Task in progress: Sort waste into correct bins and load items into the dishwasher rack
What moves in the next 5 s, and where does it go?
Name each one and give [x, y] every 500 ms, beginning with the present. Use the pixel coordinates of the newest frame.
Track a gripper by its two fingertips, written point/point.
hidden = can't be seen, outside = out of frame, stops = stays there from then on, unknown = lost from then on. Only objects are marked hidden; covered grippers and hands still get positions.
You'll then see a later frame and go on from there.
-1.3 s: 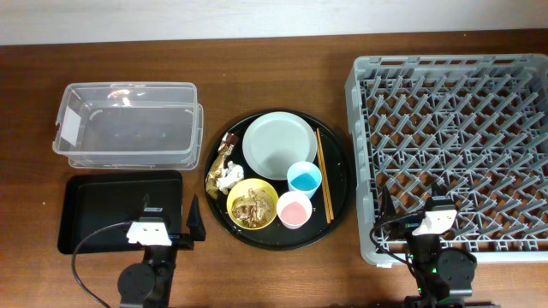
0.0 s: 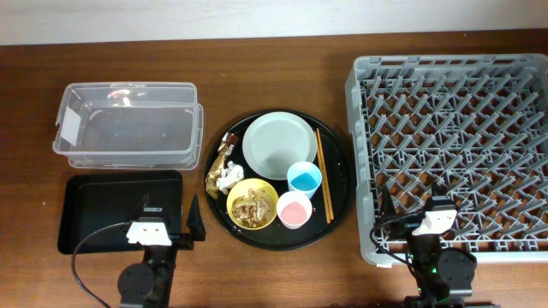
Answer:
pink cup: [294, 210] [294, 210] [294, 210] [299, 208] [324, 198] [349, 188] [384, 181] [434, 183] [402, 181] stops
blue cup: [304, 179] [304, 179] [304, 179] [304, 180] [307, 183] [309, 186] [311, 189] [311, 189] [311, 189] [323, 183] [336, 177]
robot's left gripper: [146, 195]/[192, 195] [146, 189]/[197, 200] [155, 167]/[206, 183] [254, 204]/[284, 214] [293, 205]/[293, 205] [328, 178]/[328, 178] [281, 146]/[299, 154] [248, 155]/[276, 177] [237, 160]/[270, 182] [288, 181]/[307, 189] [330, 160]/[330, 160]
robot's right gripper: [387, 187]/[432, 185] [376, 202]/[420, 188] [366, 182]/[404, 171] [377, 208]/[419, 213] [374, 205]/[415, 213] [347, 207]/[351, 183] [409, 197]/[432, 195] [422, 176]/[444, 185] [456, 214]/[516, 221] [413, 197]/[461, 213] [367, 199]/[391, 172]

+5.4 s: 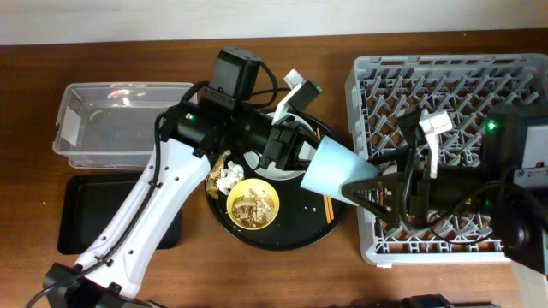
blue cup: [339, 173] [437, 182] [481, 189] [465, 193] stops
pale grey plate: [279, 145] [279, 145] [279, 145] [279, 145] [280, 148] [282, 157] [432, 104] [447, 105] [447, 109] [452, 110] [452, 110]
robot's left gripper: [340, 166]/[340, 166] [324, 149]/[336, 161] [232, 154]/[276, 181] [159, 144]/[218, 153] [90, 194]/[157, 190] stops
robot's right gripper: [342, 190]/[353, 171] [465, 191]/[487, 207] [470, 167]/[496, 191] [406, 210]/[461, 190] [309, 161]/[332, 161] [318, 169]/[318, 169] [507, 107]/[507, 107] [499, 92]/[500, 92] [310, 177]/[326, 175] [314, 183]/[327, 182] [310, 182]/[316, 181]

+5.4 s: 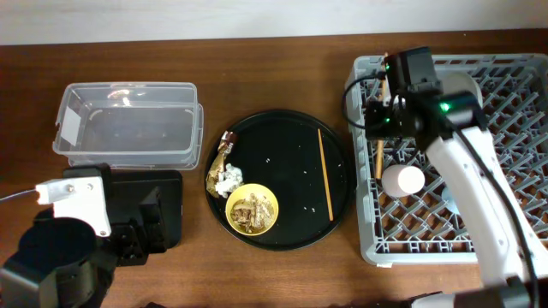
yellow bowl: [252, 210] [252, 210] [252, 210] [252, 210] [252, 210] [252, 210] [252, 210] [222, 208] [172, 205] [139, 198] [134, 189]
food scraps: [251, 213] [251, 213] [251, 213] [251, 213] [251, 213] [251, 213] [251, 213] [219, 212] [167, 211] [136, 213] [136, 221]
robot's left gripper: [90, 197]/[157, 192] [86, 229]/[153, 226] [86, 229]/[153, 226] [86, 229]/[153, 225] [86, 229]/[153, 225] [86, 229]/[153, 226] [88, 227]/[155, 223] [262, 204]/[287, 208] [273, 209]/[273, 209] [155, 195]/[155, 195] [136, 182]/[136, 182]
robot's right gripper: [383, 125]/[384, 125] [319, 159]/[334, 158] [331, 160]/[332, 160] [388, 151]/[425, 146] [412, 201]/[472, 186] [374, 203]/[419, 192] [372, 193]/[417, 182] stops

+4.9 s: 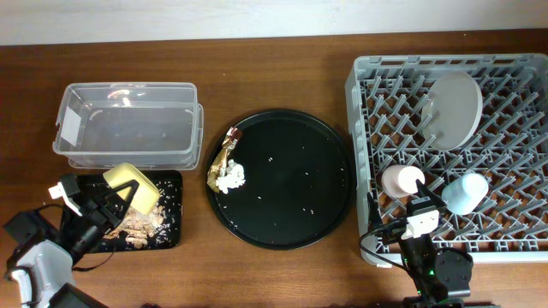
yellow bowl: [132, 188] [144, 190] [200, 171] [338, 138] [380, 122] [370, 121] stops
crumpled white tissue: [230, 176] [230, 176] [230, 176] hidden hidden [230, 176] hidden [143, 136] [143, 136] hidden [140, 138]
gold and brown wrapper: [223, 159] [223, 159] [223, 159] [223, 159] [223, 159] [223, 159] [223, 159] [223, 159] [223, 159] hidden [158, 124]
robot's left gripper: [136, 182]/[136, 182] [151, 186]/[151, 186] [205, 174]/[205, 174] [389, 93]/[389, 93] [372, 113]/[385, 115] [297, 121]/[323, 108] [228, 176]/[234, 177] [143, 123]/[184, 115] [225, 162]/[225, 162] [131, 124]/[175, 114] [85, 233]/[149, 222]

